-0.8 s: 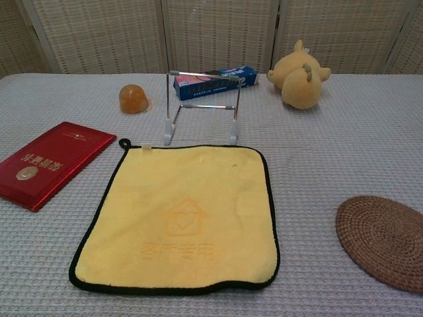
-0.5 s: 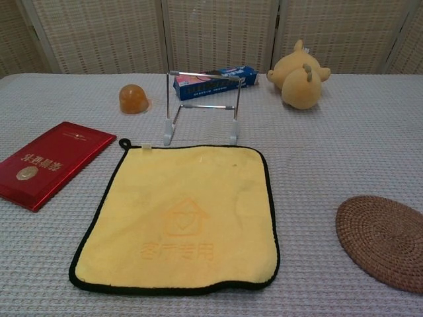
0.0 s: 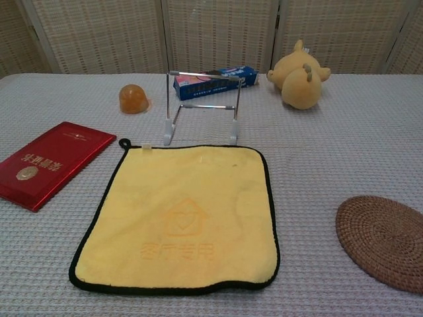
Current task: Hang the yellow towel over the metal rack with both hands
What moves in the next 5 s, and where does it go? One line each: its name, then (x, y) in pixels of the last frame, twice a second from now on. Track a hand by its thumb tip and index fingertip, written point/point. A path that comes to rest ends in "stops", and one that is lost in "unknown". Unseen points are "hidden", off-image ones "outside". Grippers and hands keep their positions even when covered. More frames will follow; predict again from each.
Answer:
left robot hand: outside outside (22, 270)/(59, 226) (56, 286)/(89, 246) (74, 293)/(104, 255) (87, 289)/(110, 255) (97, 278)/(108, 255) (99, 271)/(103, 257) (95, 271)/(97, 257) (92, 271)/(94, 257) (90, 268)/(92, 256)
right robot hand: outside (422, 162)/(418, 92) (422, 185)/(379, 115) (422, 190)/(377, 117) (422, 190)/(384, 117) (416, 201)/(368, 128) (404, 210)/(348, 138) (372, 232)/(314, 165) (318, 270)/(272, 223) (292, 281)/(259, 246) (267, 281)/(245, 257)

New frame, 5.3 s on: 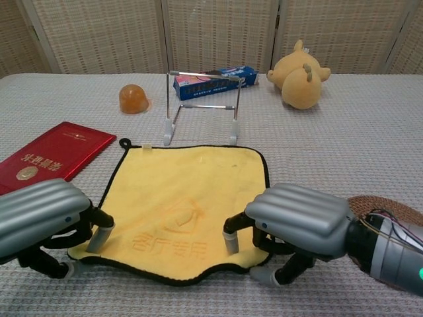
yellow towel with dark backing: (180, 209) (180, 186) (180, 136) (185, 85) (192, 74) (198, 73) (199, 75) (197, 77) (196, 91) (196, 108) (196, 108)
left robot hand: (89, 264)/(91, 253) (98, 208)/(94, 196) (113, 102)/(101, 88) (122, 30)/(110, 16) (138, 8)/(127, 3) (154, 4)/(144, 0) (159, 7)/(149, 0) (157, 12)/(148, 2) (158, 28)/(148, 4) (156, 48)/(142, 0) (118, 59)/(114, 8)
right robot hand: (251, 271)/(233, 254) (231, 221)/(224, 204) (227, 124)/(223, 105) (229, 36)/(229, 16) (235, 17)/(234, 3) (240, 12)/(238, 0) (240, 15)/(238, 0) (233, 20)/(233, 5) (233, 33)/(232, 6) (241, 48)/(236, 0) (259, 54)/(249, 0)

